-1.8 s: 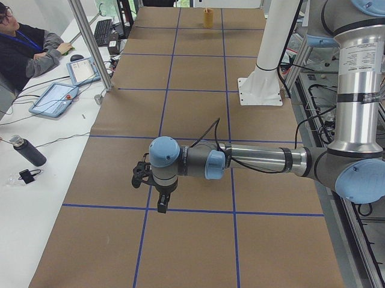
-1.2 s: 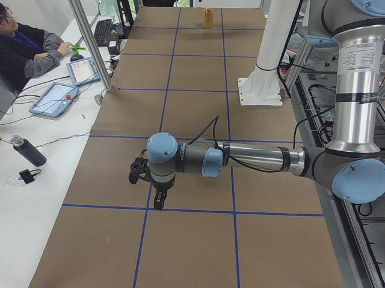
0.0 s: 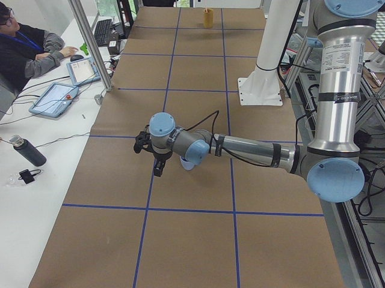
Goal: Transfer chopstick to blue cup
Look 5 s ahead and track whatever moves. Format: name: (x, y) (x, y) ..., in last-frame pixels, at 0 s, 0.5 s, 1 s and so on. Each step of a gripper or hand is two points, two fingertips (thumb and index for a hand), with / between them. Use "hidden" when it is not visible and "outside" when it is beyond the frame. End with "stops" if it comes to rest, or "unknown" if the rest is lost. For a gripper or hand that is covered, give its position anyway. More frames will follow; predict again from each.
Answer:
blue cup: (188, 161) (188, 161) (188, 161) (188, 161) hidden hidden (186, 84) (187, 84) stops
hand on the left: (44, 55)/(50, 54) (44, 55)/(50, 54) (45, 54)/(51, 54) (46, 54)/(52, 54) (46, 54)/(52, 54) (43, 45)/(46, 43) (38, 30)/(36, 26) (34, 21)/(30, 17) (32, 15)/(26, 10) (29, 10)/(23, 4) (29, 8)/(23, 2)
robot's left gripper: (160, 174)/(166, 156) (175, 172)/(180, 156) (183, 171)/(188, 156) (186, 168)/(188, 162) (187, 154)/(187, 153) (176, 114)/(176, 114) (185, 89)/(185, 89) (190, 87)/(190, 86) (190, 86)/(190, 84) (176, 90)/(178, 79) (150, 131)/(158, 118)

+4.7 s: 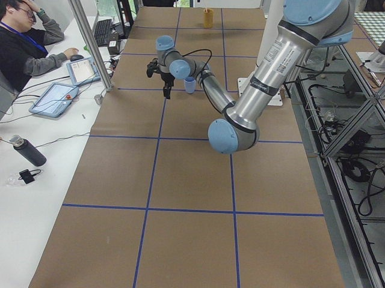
robot's left gripper: (168, 100)/(172, 89) (142, 149)/(152, 135) (131, 192)/(145, 175) (131, 196)/(146, 179) stops
robot's right gripper: (199, 4)/outside (199, 3)/outside (203, 1)/outside (202, 2)/outside (202, 3)/(206, 1) (202, 4)/(206, 2) (203, 4)/(205, 4) (202, 3)/(202, 3) outside outside outside

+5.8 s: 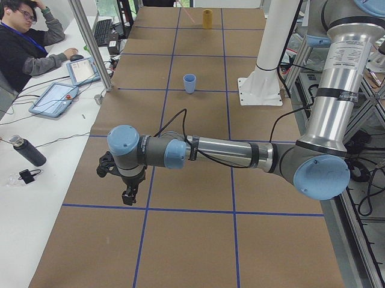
pink chopstick: (186, 11) (182, 33) (179, 54) (182, 61) (185, 69) (186, 72) stops
hand on the left: (35, 6)/(29, 1) (36, 4)/(30, 1) (36, 4)/(30, 1) (31, 11)/(26, 8) (26, 19)/(22, 14) (23, 22)/(19, 17) (22, 22)/(18, 17) (23, 22)/(19, 17) (26, 22)/(21, 17) stops
robot's left gripper: (133, 202)/(142, 180) (135, 201)/(144, 180) (135, 202)/(144, 181) (135, 202)/(144, 181) (135, 202)/(144, 181) (135, 202)/(144, 181) (136, 203)/(145, 182) (144, 205)/(151, 184) (158, 205)/(165, 183) (161, 196)/(169, 175) (165, 198)/(172, 177)
robot's right gripper: outside (174, 27)/(175, 27) (172, 41)/(173, 41) (177, 52)/(178, 52) (181, 60)/(182, 60) (180, 61)/(184, 58) (169, 44)/(175, 38) (162, 19)/(165, 13) (171, 4)/outside (191, 2)/outside (199, 4)/outside

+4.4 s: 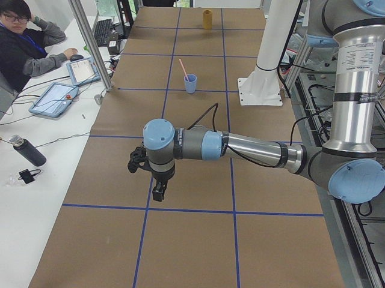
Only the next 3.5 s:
hand on the left: (31, 20)/(26, 16) (29, 21)/(25, 16) (27, 21)/(23, 16) (26, 20)/(22, 15) (30, 16)/(26, 11) (30, 12)/(26, 6) (28, 8)/(23, 2) (27, 14)/(23, 9)
robot's right gripper: (186, 1)/outside (199, 4)/outside (199, 4)/outside stops

